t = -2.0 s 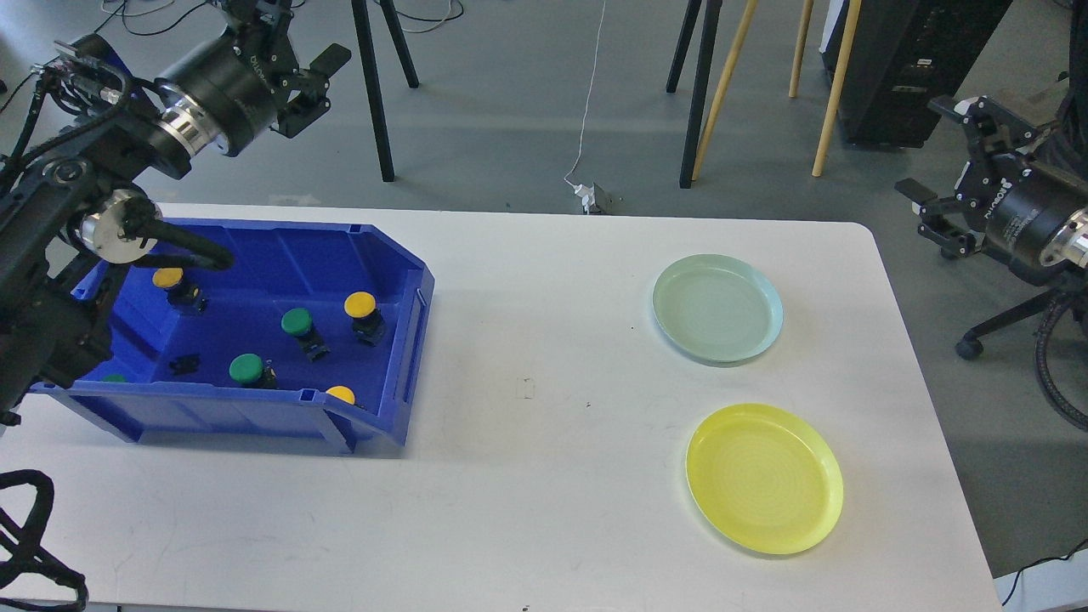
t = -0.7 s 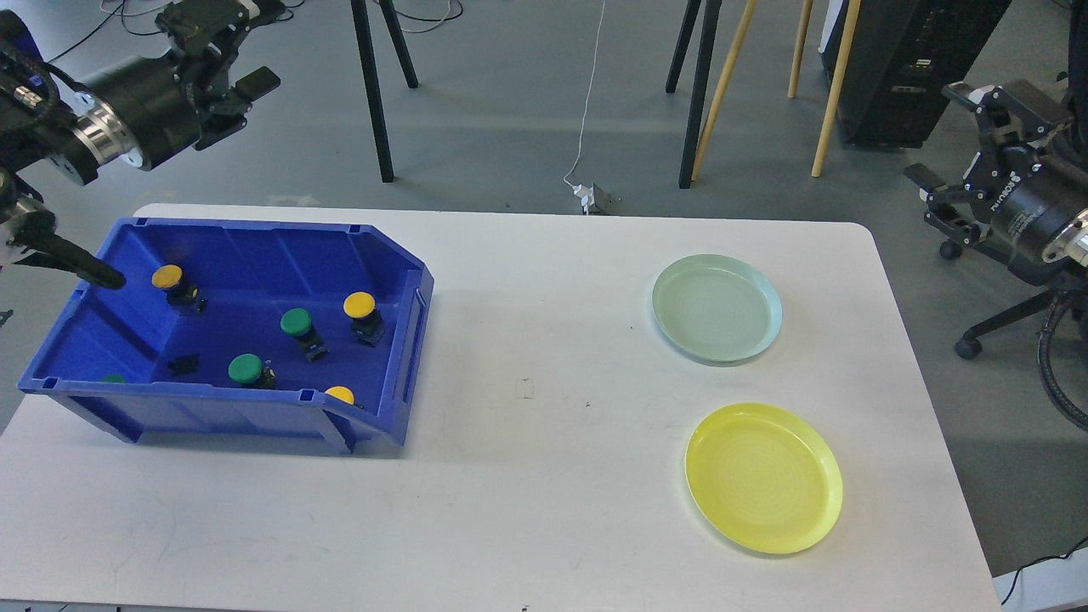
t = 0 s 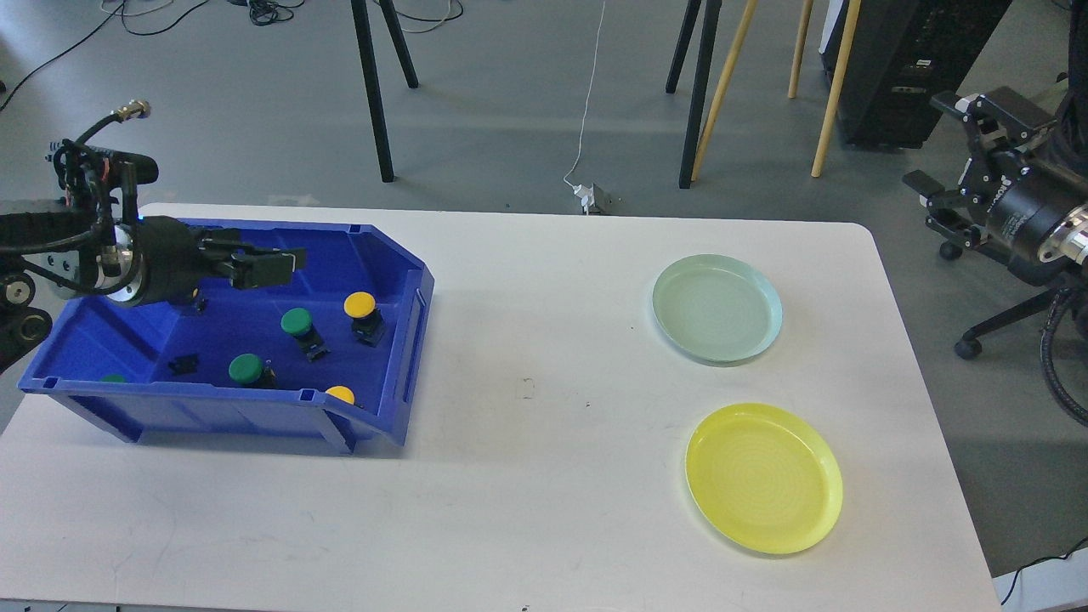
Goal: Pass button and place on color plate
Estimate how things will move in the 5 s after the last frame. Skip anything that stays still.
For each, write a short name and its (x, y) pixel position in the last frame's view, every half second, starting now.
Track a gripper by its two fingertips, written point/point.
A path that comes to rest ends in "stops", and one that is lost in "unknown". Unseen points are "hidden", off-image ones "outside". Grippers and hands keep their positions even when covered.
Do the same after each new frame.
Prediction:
green push button: (304, 333) (304, 333) (304, 333) (304, 333) (305, 331) (274, 255) (241, 156) (415, 60) (584, 76) (618, 50) (634, 55)
robot's left gripper: (290, 265)/(228, 246) (307, 309)/(248, 286) (318, 328)/(260, 309) (318, 332)/(277, 320) (300, 324)/(290, 321) (256, 291)/(246, 288) (218, 122)/(207, 122) (420, 33)/(411, 36) (576, 64)/(567, 69) (594, 33)/(585, 39) (609, 38)/(600, 44)
robot's right gripper: (938, 99)/(910, 172) (938, 99)/(911, 171) (934, 104)/(910, 175) (926, 109)/(904, 179) (916, 113)/(897, 182) (881, 124)/(865, 190) (857, 115)/(840, 182) (785, 74)/(756, 148) (703, 19)/(660, 105) (676, 17)/(634, 105) (657, 11)/(622, 85)

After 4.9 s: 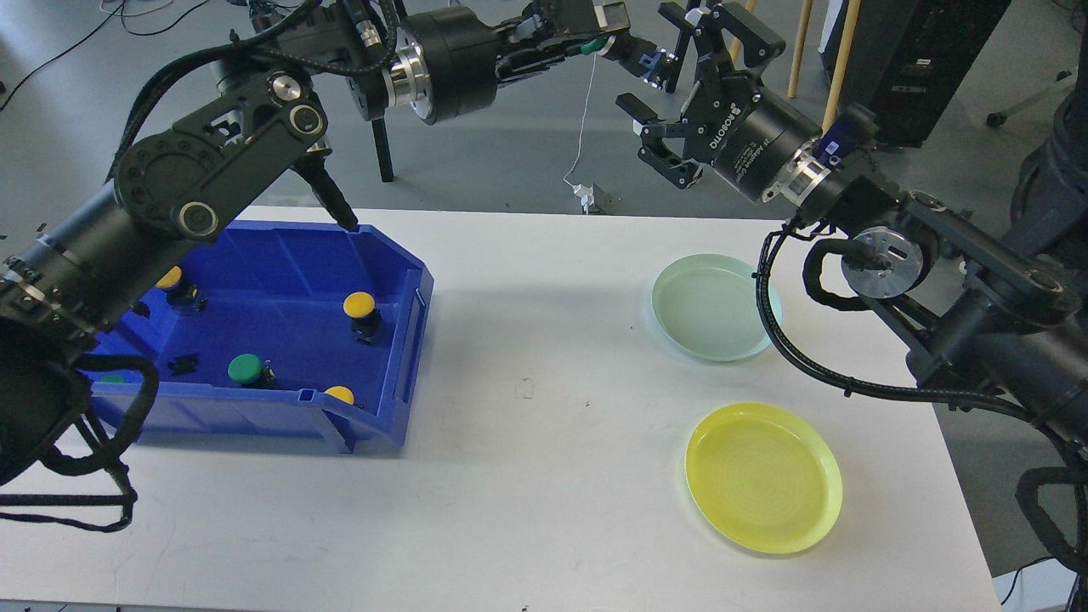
green push button: (632, 54) (639, 56) (633, 54) (626, 51) (636, 39) (699, 153) (756, 268) (704, 313) (695, 321) stops
robot's left gripper: (609, 38)/(600, 44) (610, 37)/(601, 44) (607, 31)/(599, 38) (619, 17)/(576, 53) (594, 17)/(547, 57) outside/(426, 37) (430, 7)/(391, 46) (409, 14)/(370, 53) (321, 102)/(274, 127) (258, 302)/(196, 295) (337, 327)/(282, 306)
robot's right gripper: (657, 12)/(622, 87) (635, 27)/(614, 73) (631, 35)/(618, 64) (632, 34)/(621, 58) (650, 20)/(637, 45) (791, 125)/(781, 145) (764, 257)/(761, 279) (747, 271)/(745, 314) (814, 170)/(799, 226) (865, 125)/(847, 185) (882, 118)/(864, 179)

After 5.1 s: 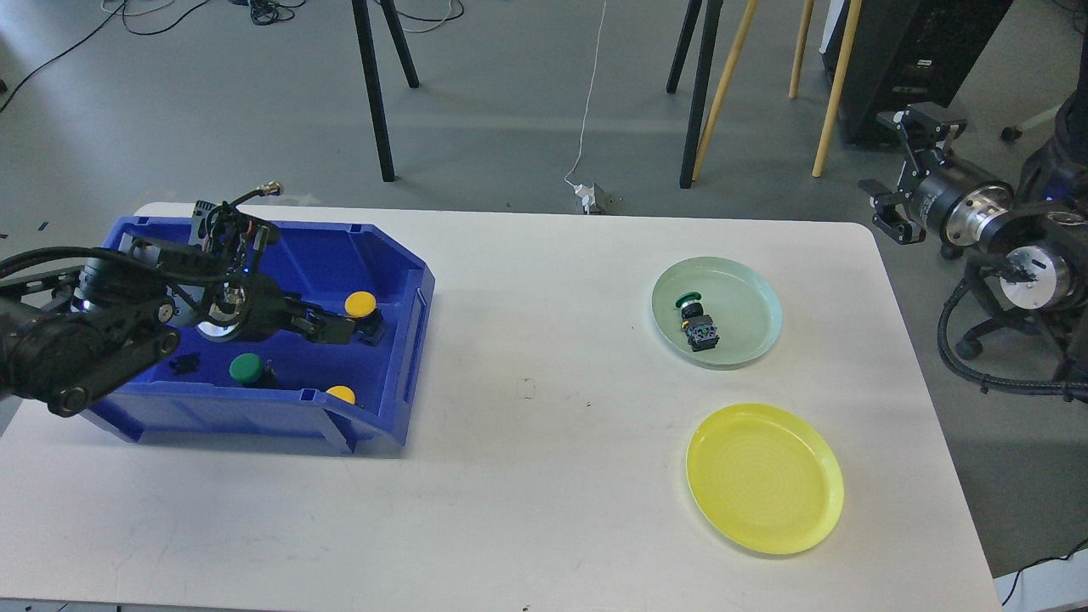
yellow push button: (364, 316) (364, 316) (364, 316) (365, 316) (318, 301) (289, 231) (459, 99) (533, 51) (590, 47) (611, 35) (619, 30)
robot's left gripper: (348, 328)/(294, 307) (362, 324)/(308, 304) (383, 320)/(334, 304) (366, 310)/(346, 303) (321, 296)/(300, 290) (275, 221)/(253, 218) (443, 84)/(423, 87) (520, 28)/(500, 32) (576, 43)/(556, 40) (603, 22)/(583, 19) (612, 21)/(593, 18)
robot's right gripper: (882, 118)/(864, 180) (877, 119)/(859, 181) (874, 120)/(857, 181) (874, 121)/(857, 182) (867, 126)/(852, 187) (839, 122)/(827, 183) (768, 84)/(752, 150) (700, 43)/(669, 120) (639, 24)/(613, 107) (619, 23)/(595, 106) outside/(594, 85)

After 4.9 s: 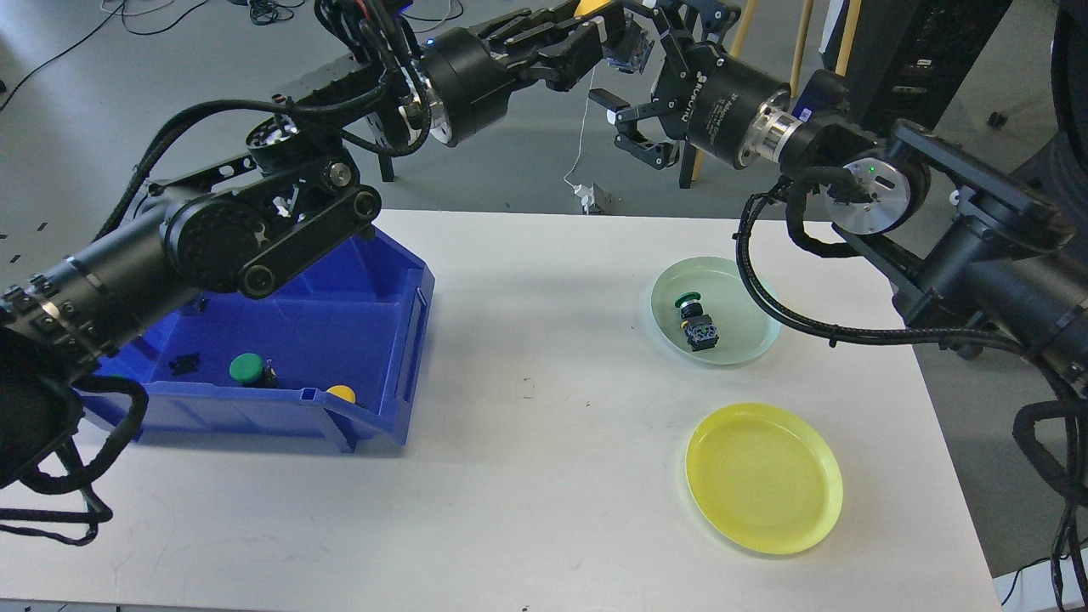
yellow push button: (619, 31) (626, 26) (607, 24) (610, 21) (612, 20) (611, 22) (688, 22) (761, 168) (776, 375) (772, 459) (763, 468)
robot's left gripper: (606, 21)/(587, 19) (610, 12)/(591, 12) (592, 16)/(573, 17) (598, 14)/(580, 16) (601, 15)/(582, 17) (609, 18)/(552, 22) (550, 21)/(489, 30) outside/(423, 2) outside outside outside
robot's right gripper: (621, 1)/(594, 87) outside/(603, 69) outside/(604, 58) (620, 10)/(607, 51) (617, 21)/(610, 41) (616, 22)/(610, 42) (662, 5)/(655, 25) (795, 193)/(791, 209) (803, 418)/(805, 439) (793, 423)/(802, 486) (839, 216)/(821, 288)

